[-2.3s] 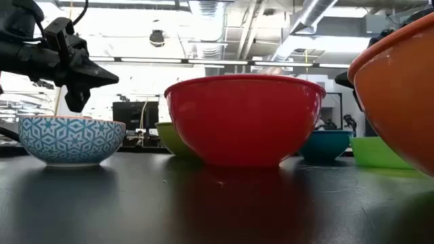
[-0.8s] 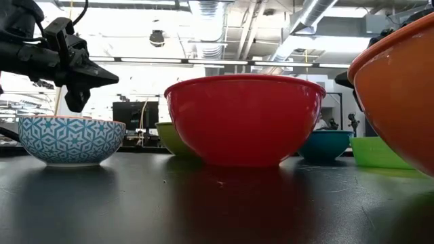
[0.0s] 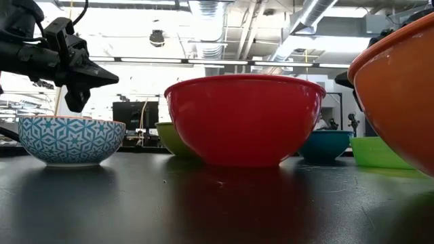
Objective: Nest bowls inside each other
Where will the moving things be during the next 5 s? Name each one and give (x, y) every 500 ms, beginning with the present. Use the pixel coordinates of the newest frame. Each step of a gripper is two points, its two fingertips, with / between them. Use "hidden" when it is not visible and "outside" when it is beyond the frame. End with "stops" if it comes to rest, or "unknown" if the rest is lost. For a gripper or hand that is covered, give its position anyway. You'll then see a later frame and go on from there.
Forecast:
orange bowl: (407, 94) (407, 94) (407, 94) (407, 94) (407, 94) (405, 88) (403, 81) (401, 75) (342, 7) (251, 78) hidden
left gripper: (119, 81)/(118, 78) (119, 81)/(118, 79) (120, 83)/(120, 81) (123, 75)/(122, 73) (125, 72)/(124, 68) (126, 77)/(127, 73) (128, 84)/(130, 78) (130, 90)/(133, 83) (130, 92)/(134, 85) (130, 92)/(134, 85) (128, 96)/(132, 90)
right gripper: (335, 81)/(336, 79) (334, 81)/(335, 79) (333, 72)/(334, 70) (327, 24)/(330, 23) outside outside outside (383, 30)/(400, 27) outside (288, 73)/(298, 73) (280, 95)/(288, 95)

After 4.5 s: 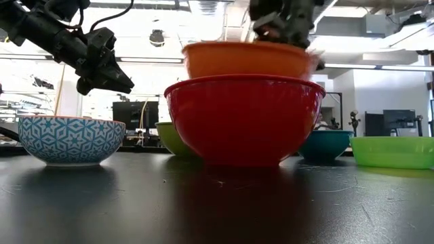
olive green bowl: (187, 138) (187, 138) (187, 138) (187, 138) (187, 138) (187, 138) (188, 138) (188, 136) (194, 90) (212, 46) (232, 64)
left gripper: (130, 92)/(134, 85) (128, 96)/(132, 90) (127, 100)/(131, 93) (127, 100)/(131, 93) (127, 100)/(131, 93) (127, 99)/(131, 93) (127, 99)/(130, 91) (127, 99)/(130, 91) (126, 99)/(129, 90) (125, 99)/(126, 90) (124, 98)/(123, 90)
right gripper: (288, 73)/(298, 73) (280, 95)/(288, 95) (272, 112)/(280, 113) (270, 105)/(284, 107) (261, 81)/(269, 84) (219, 82)/(225, 84) (216, 121)/(227, 125) (215, 130)/(219, 131) (218, 93)/(221, 94) (243, 52)/(248, 54) (270, 60)/(276, 61)

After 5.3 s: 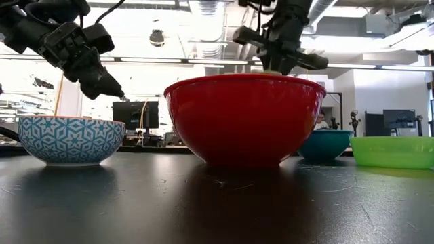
left gripper: (123, 96)/(121, 88) (124, 96)/(123, 88) (127, 96)/(127, 87) (129, 93)/(130, 85) (129, 94)/(130, 86) (129, 95)/(131, 87) stops
right gripper: (266, 88)/(271, 89) (271, 102)/(276, 103) (271, 102)/(277, 103) (273, 97)/(290, 100) (288, 75)/(302, 79) (285, 82)/(295, 84) (283, 88)/(288, 90) (279, 108)/(285, 110) (299, 88)/(303, 89) (314, 94)/(320, 95) (324, 119)/(336, 120)

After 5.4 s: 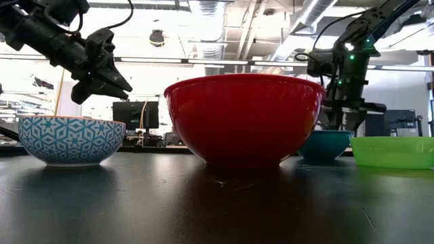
teal bowl: (321, 145) (307, 131) (257, 62) (249, 78) (244, 88) hidden hidden hidden hidden hidden hidden
left gripper: (128, 98)/(132, 90) (128, 98)/(132, 90) (128, 97)/(132, 89) (128, 95)/(130, 88) (127, 95)/(128, 88) (125, 97)/(125, 89) (125, 97)/(126, 89) (112, 109)/(113, 100) (102, 107)/(102, 93) (102, 120)/(106, 96) (97, 130)/(101, 113)
right gripper: (333, 139)/(349, 140) (321, 118)/(325, 119) (279, 49)/(283, 51) (269, 65)/(273, 67) (263, 78)/(269, 79) (263, 85)/(272, 87) (261, 79)/(277, 82) (273, 46)/(283, 55) (274, 43)/(282, 52) (275, 44)/(283, 53) (279, 47)/(286, 55)

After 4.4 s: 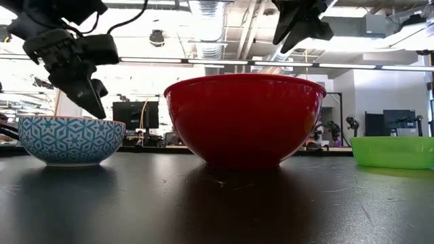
blue and white patterned bowl: (72, 140) (68, 138) (85, 121) (162, 61) (202, 30) hidden hidden hidden hidden hidden hidden
left gripper: (103, 119)/(106, 94) (98, 128)/(101, 111) (107, 122)/(109, 113) (159, 70)/(150, 77) (206, 71)/(194, 79) (230, 112)/(222, 112) (234, 122)/(224, 120) (232, 104)/(220, 101) (216, 54)/(215, 47) (187, 39)/(189, 28) (170, 34)/(171, 22)
right gripper: (274, 44)/(282, 53) (278, 46)/(286, 55) (285, 49)/(292, 57) (300, 51)/(307, 58) (318, 48)/(325, 55) (330, 43)/(338, 50) (333, 43)/(340, 49) (354, 62)/(362, 67) (390, 100)/(402, 102) (394, 135)/(408, 137) (396, 146)/(404, 147)

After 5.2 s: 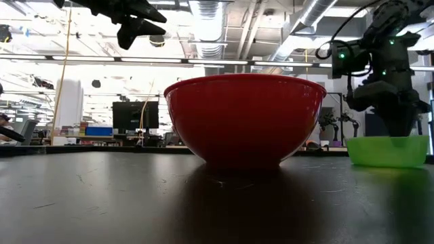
translucent lime green bowl: (387, 151) (336, 65) (267, 66) hidden hidden hidden hidden hidden hidden hidden hidden
left gripper: (165, 33)/(167, 20) (155, 26)/(155, 16) (155, 22)/(153, 10) (154, 21)/(152, 9) (153, 22)/(150, 10) (152, 22)/(149, 9) (141, 19)/(137, 8) (130, 44)/(127, 31) (124, 63)/(123, 51) (121, 68)/(121, 56) (121, 71)/(121, 60)
right gripper: (397, 146)/(401, 147) (354, 63)/(359, 64) (289, 68)/(294, 69) (267, 97)/(272, 99) (263, 112)/(272, 113) (263, 88)/(276, 92) (271, 36)/(276, 47) (295, 48)/(296, 56) (313, 72)/(314, 75) (321, 70)/(322, 73) (327, 68)/(328, 71)

